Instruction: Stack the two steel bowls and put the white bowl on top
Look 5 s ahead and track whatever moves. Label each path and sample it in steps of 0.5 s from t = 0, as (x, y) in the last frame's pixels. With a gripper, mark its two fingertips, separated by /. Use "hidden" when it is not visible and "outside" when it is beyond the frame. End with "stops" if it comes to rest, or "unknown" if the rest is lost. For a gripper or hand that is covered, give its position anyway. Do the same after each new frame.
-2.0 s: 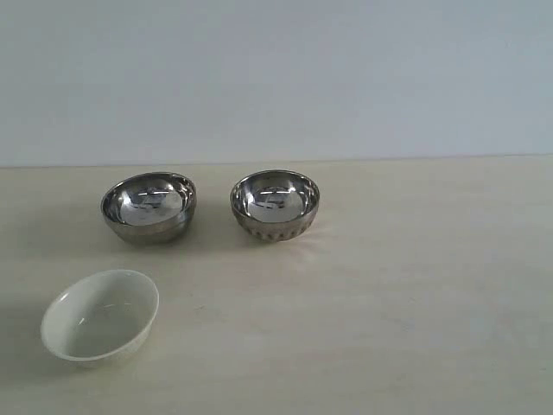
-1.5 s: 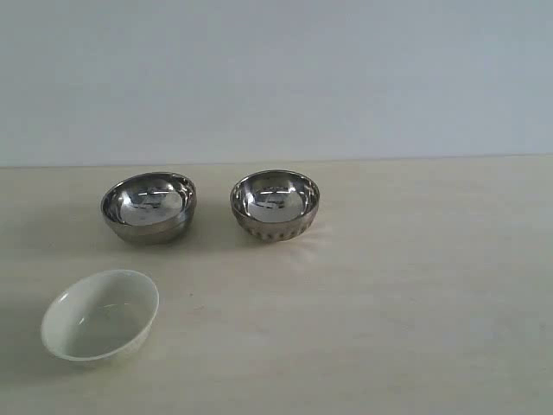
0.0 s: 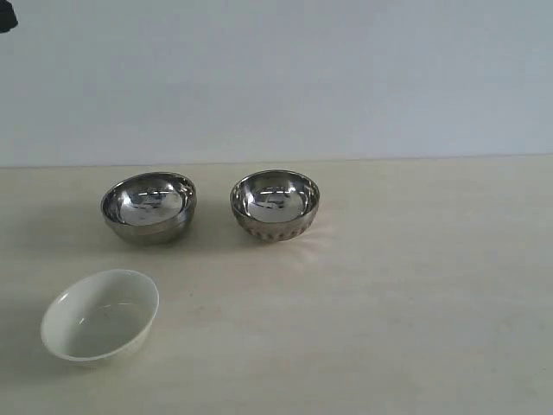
smooth steel bowl: (149, 207) (149, 207) (149, 207) (149, 207) (148, 208) (148, 208) (137, 170) (101, 112) (133, 149) (184, 210) (216, 274)
robot's left gripper: (10, 15)/(12, 13) (62, 130)/(93, 117) (76, 184)/(116, 178) (86, 215)/(124, 210) (96, 219)/(128, 215) (113, 213)/(117, 212) (101, 165)/(105, 164) (58, 102)/(62, 101) (79, 136)/(83, 135) (149, 199)/(153, 199) (188, 268)/(191, 268)

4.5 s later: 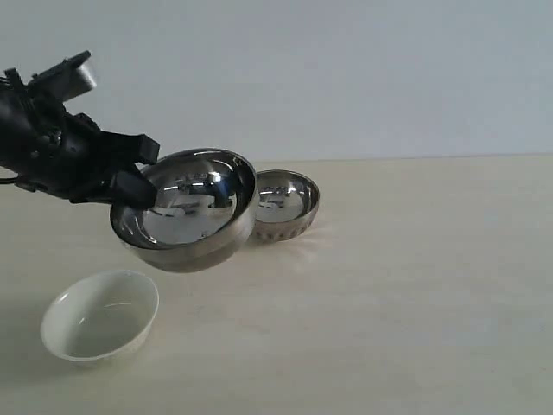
smooth steel bowl: (184, 210) (216, 274) (221, 287) (219, 293) (219, 300) (219, 303) (219, 303) (222, 304) (230, 309) (235, 318) (235, 321)
white bowl: (100, 318) (100, 318) (100, 319) (99, 319) (98, 320) (87, 323) stops
robot's left gripper: (149, 199)/(153, 199) (188, 268)/(191, 268) (185, 278)/(189, 278) (185, 284)/(188, 284) (185, 288)/(188, 288) (174, 289)/(200, 287) (175, 286)/(200, 284) (177, 289)/(201, 287) (186, 293)/(193, 293) (193, 307)/(199, 307) (192, 314)/(199, 314)

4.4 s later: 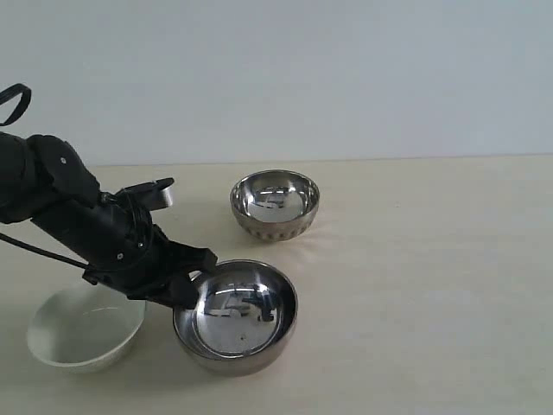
robot's left gripper: (191, 304)/(197, 304) (192, 315)/(199, 315) (188, 304)/(203, 305) (177, 278)/(213, 278) (71, 156)/(75, 156) outside outside outside outside outside outside

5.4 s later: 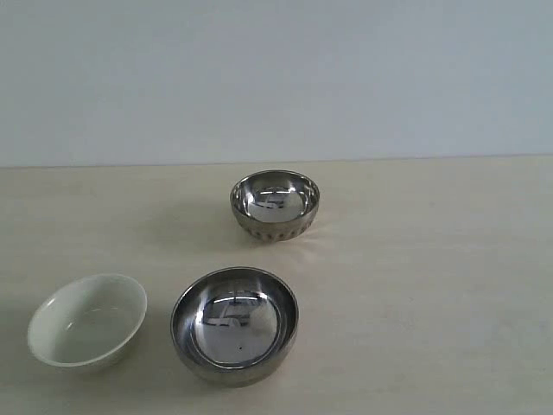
robot's right gripper: outside outside outside outside outside outside outside outside outside (484, 61)/(485, 61) (344, 126)/(379, 129)

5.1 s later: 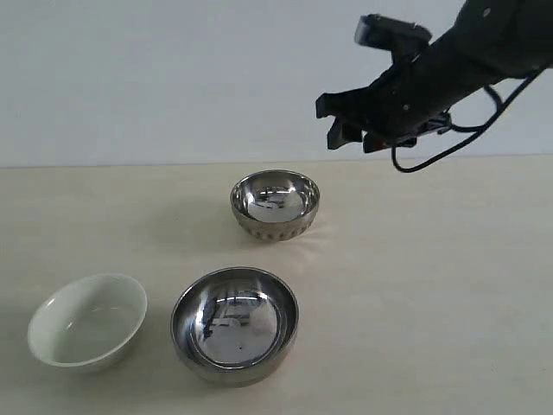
dimpled steel bowl: (275, 205) (275, 205) (275, 205) (299, 193) (324, 180) (334, 177) (285, 208) (237, 239) (238, 284) (232, 298) (233, 305)
robot's right gripper: (329, 143)/(363, 147) (312, 178)/(342, 183) (306, 204)/(335, 209) (320, 215)/(321, 215) (342, 167)/(343, 167) (387, 177)/(388, 177) (351, 207)/(353, 207) (283, 223)/(285, 223) (282, 265)/(283, 264) (275, 283)/(276, 283) (275, 286)/(277, 286)

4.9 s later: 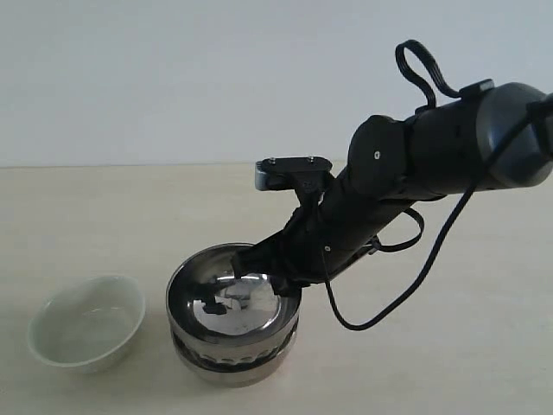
dimpled steel bowl: (233, 303) (233, 313) stops
robot's right gripper: (275, 286)/(277, 286) (258, 287)/(291, 281) (257, 277)/(289, 270) (256, 247)/(290, 240) (277, 206)/(299, 203) (356, 183)/(356, 183) (396, 194)/(396, 194) (425, 212)/(426, 212) (421, 262)/(422, 262) (421, 262)/(422, 262) (501, 230)/(501, 230)

